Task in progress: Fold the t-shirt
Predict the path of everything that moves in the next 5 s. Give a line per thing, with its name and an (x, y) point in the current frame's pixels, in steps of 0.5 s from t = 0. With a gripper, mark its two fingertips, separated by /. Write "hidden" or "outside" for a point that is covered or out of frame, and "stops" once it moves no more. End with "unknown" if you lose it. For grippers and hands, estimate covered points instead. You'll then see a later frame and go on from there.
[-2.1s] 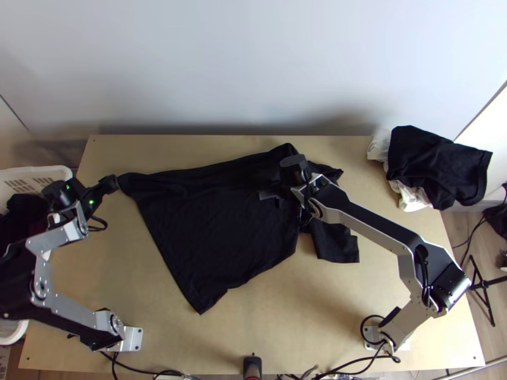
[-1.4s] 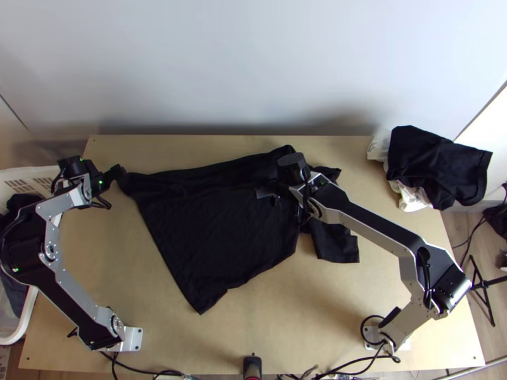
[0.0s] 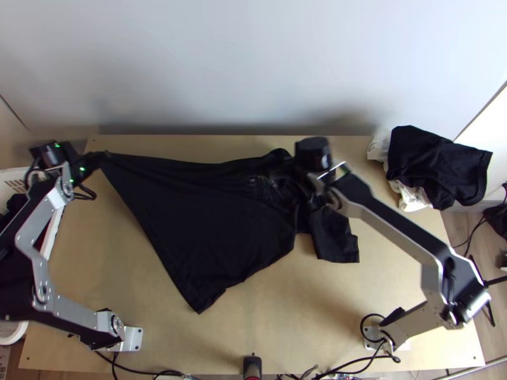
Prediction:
black t-shirt with colourful print: (226, 215) (229, 185) (232, 155) (238, 125) (244, 97) (242, 80) (237, 67) (234, 56) (232, 55) (237, 90) (254, 167)
robot's left gripper: (99, 155)/(99, 155) (71, 118)/(71, 118) (22, 91)/(22, 91) outside outside outside outside outside outside outside outside
robot's right gripper: (282, 156)/(282, 156) (321, 96)/(321, 96) (408, 37)/(408, 38) outside outside outside outside outside outside outside outside

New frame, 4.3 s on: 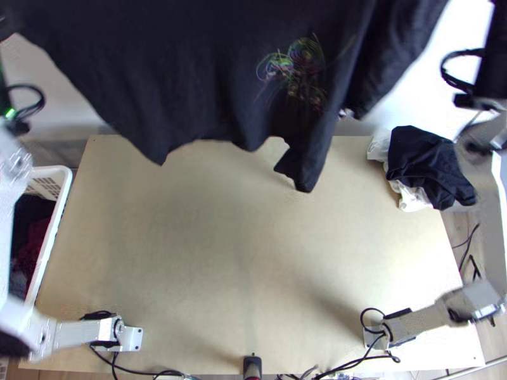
black t-shirt with colourful print: (230, 59) (247, 136) (260, 251) (242, 276) (228, 248) (234, 224) (242, 205) (244, 198) (244, 202) (245, 208) (246, 215)
robot's left gripper: outside outside outside outside (31, 168)/(31, 168) (107, 125)/(107, 125) (122, 113)/(122, 113) (132, 114)/(132, 114) (138, 124)/(138, 124) (150, 137)/(150, 137) (146, 150)/(146, 150)
robot's right gripper: outside outside outside outside (448, 134)/(448, 134) (386, 111)/(386, 111) (370, 88)/(370, 88) (357, 88)/(357, 88) (353, 97)/(353, 97) (344, 113)/(344, 113) (341, 128)/(341, 128)

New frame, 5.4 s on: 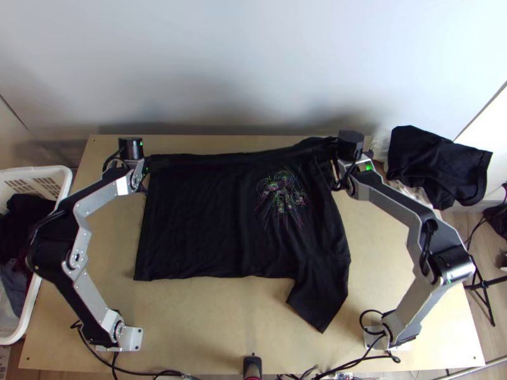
robot's left gripper: (144, 162)/(144, 162) (142, 173)/(142, 173) (138, 183)/(143, 182) (122, 193)/(149, 190) (122, 230)/(149, 229) (120, 252)/(146, 250) (124, 259)/(150, 258) (126, 260)/(152, 259) (129, 261)/(154, 260) (138, 266)/(163, 268) (151, 266)/(151, 266)
robot's right gripper: (338, 137)/(338, 137) (334, 158)/(334, 158) (320, 176)/(335, 173) (323, 181)/(354, 178) (341, 212)/(373, 210) (342, 235)/(372, 233) (336, 259)/(361, 257) (331, 280)/(356, 276) (324, 284)/(348, 279) (322, 284)/(345, 278) (328, 269)/(330, 268)

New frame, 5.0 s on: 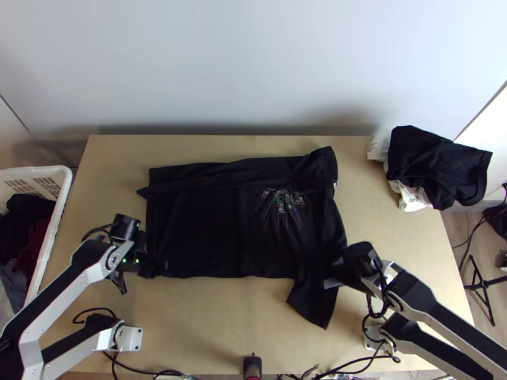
black t-shirt with colourful print: (248, 222) (248, 210) (248, 199) (245, 189) (243, 184) stops
robot's left gripper: (151, 266)/(151, 266) (147, 238)/(147, 238) (134, 211)/(134, 211) (137, 195)/(137, 195) (138, 180)/(138, 180) (142, 186)/(142, 186) (128, 196)/(149, 185) (128, 196)/(146, 181) (143, 197)/(159, 183) (130, 198)/(147, 186) (141, 199)/(159, 187)
robot's right gripper: (328, 269)/(330, 268) (321, 240)/(321, 240) (323, 200)/(323, 200) (323, 169)/(323, 169) (328, 153)/(328, 153) (332, 164)/(332, 164) (318, 165)/(341, 171) (319, 153)/(346, 159) (324, 153)/(354, 157) stops

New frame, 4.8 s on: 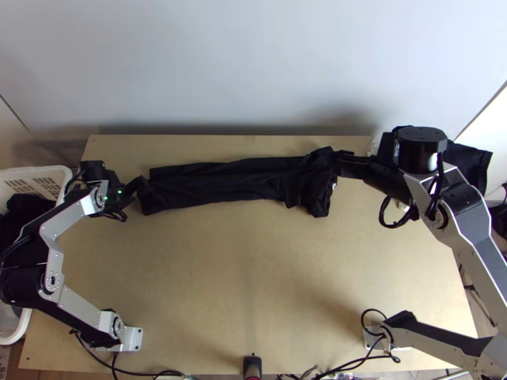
black t-shirt with colourful print: (242, 183) (244, 183) (236, 186) (225, 190) (215, 194) (223, 194) (232, 192) (241, 190) (249, 187) (257, 186) (263, 184)
robot's left gripper: (136, 200)/(153, 187) (148, 197)/(161, 189) (146, 195)/(147, 195) (116, 216)/(117, 216) (126, 205)/(127, 205) (147, 202)/(147, 202) (170, 194)/(171, 194) (200, 188)/(200, 187) (235, 183)/(236, 183) (262, 175)/(263, 175) (288, 164)/(288, 164)
robot's right gripper: (326, 153)/(356, 158) (328, 153)/(358, 158) (331, 148)/(361, 154) (330, 147)/(360, 153) (330, 149)/(359, 155) (330, 152)/(360, 157) (333, 158)/(362, 163) (339, 165)/(368, 171) (346, 172)/(375, 179) (350, 179)/(379, 186) (352, 184)/(381, 191)

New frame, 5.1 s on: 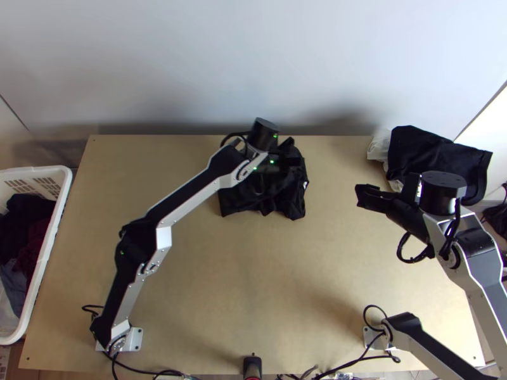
black t-shirt with colourful print: (265, 184) (269, 186) (273, 187) (273, 187) (273, 187) (273, 187) (273, 186) (271, 186) (263, 183) (254, 180) (251, 178)
robot's left gripper: (293, 165)/(294, 165) (305, 177)/(313, 177) (289, 163)/(313, 161) (232, 140)/(258, 138) (178, 137)/(208, 135) (134, 138)/(166, 134) (110, 148)/(143, 143) (98, 164)/(130, 157) (88, 189)/(120, 182) (95, 207)/(123, 201) (97, 216)/(123, 210)
robot's right gripper: (354, 184)/(382, 192) (355, 189)/(382, 196) (354, 191)/(381, 199) (342, 210)/(366, 220) (322, 219)/(342, 231) (301, 211)/(320, 222) (289, 202)/(308, 214) (281, 187)/(299, 199) (265, 180)/(284, 191) (259, 174)/(278, 185) (251, 169)/(271, 179)

